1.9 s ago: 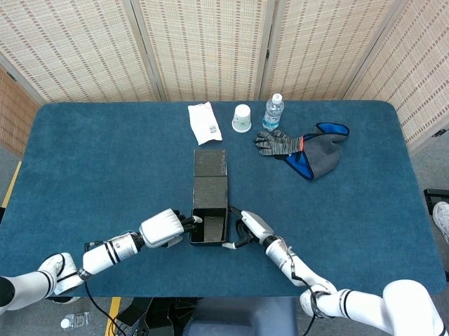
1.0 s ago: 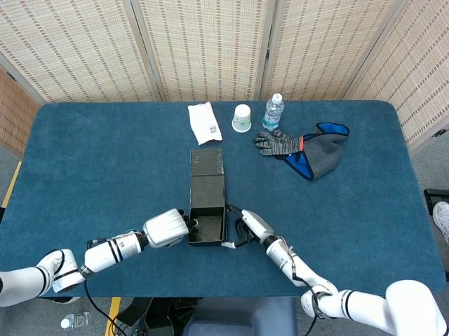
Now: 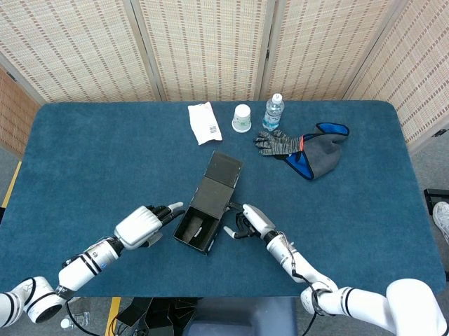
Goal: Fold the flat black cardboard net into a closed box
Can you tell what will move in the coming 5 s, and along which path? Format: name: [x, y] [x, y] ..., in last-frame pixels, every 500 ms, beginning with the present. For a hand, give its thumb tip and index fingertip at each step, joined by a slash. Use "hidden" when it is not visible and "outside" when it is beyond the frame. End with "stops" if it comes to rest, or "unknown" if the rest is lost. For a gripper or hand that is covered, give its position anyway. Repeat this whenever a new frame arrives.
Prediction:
black cardboard box: [209, 204] [202, 199] [204, 201] [203, 200] [208, 202] [214, 207] [206, 201] [203, 195] [206, 196] [203, 199] [200, 220]
left robot hand: [161, 235]/[182, 204] [150, 245]/[161, 200] [161, 253]/[166, 207] [176, 247]/[180, 202] [187, 249]/[188, 206] [196, 253]/[195, 213] [194, 247]/[189, 209] [193, 244]/[186, 205] stops
right robot hand: [224, 228]/[224, 209] [222, 220]/[221, 196] [247, 213]/[243, 186] [264, 204]/[261, 174] [269, 204]/[266, 174] [272, 203]/[270, 174] [267, 209]/[266, 184] [240, 207]/[246, 179] [213, 192]/[224, 170] [208, 197]/[220, 166] [209, 225]/[201, 181]

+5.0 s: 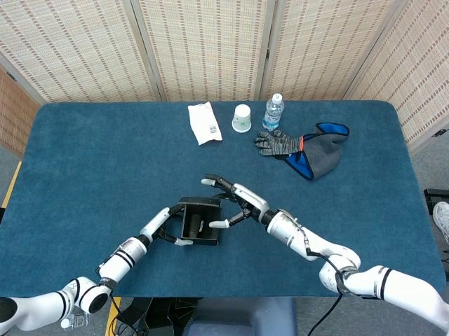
black cardboard box: [200, 220] [198, 226] [199, 230] [199, 232] [198, 232] [199, 233] [199, 233] [197, 229] [196, 225] stops
left robot hand: [192, 242]/[185, 206] [185, 243]/[189, 206] [186, 243]/[189, 205] [187, 242]/[186, 203] [184, 242]/[186, 201] [184, 247]/[184, 202] [178, 245]/[175, 199] [173, 245]/[170, 198] [169, 246]/[167, 200] [165, 246]/[163, 199] [164, 245]/[163, 198]
right robot hand: [209, 225]/[201, 181] [208, 244]/[189, 202] [202, 241]/[188, 206] [199, 241]/[188, 208] [200, 245]/[185, 213] [202, 243]/[184, 211] [203, 242]/[184, 215] [207, 241]/[188, 217] [209, 238]/[190, 218] stops

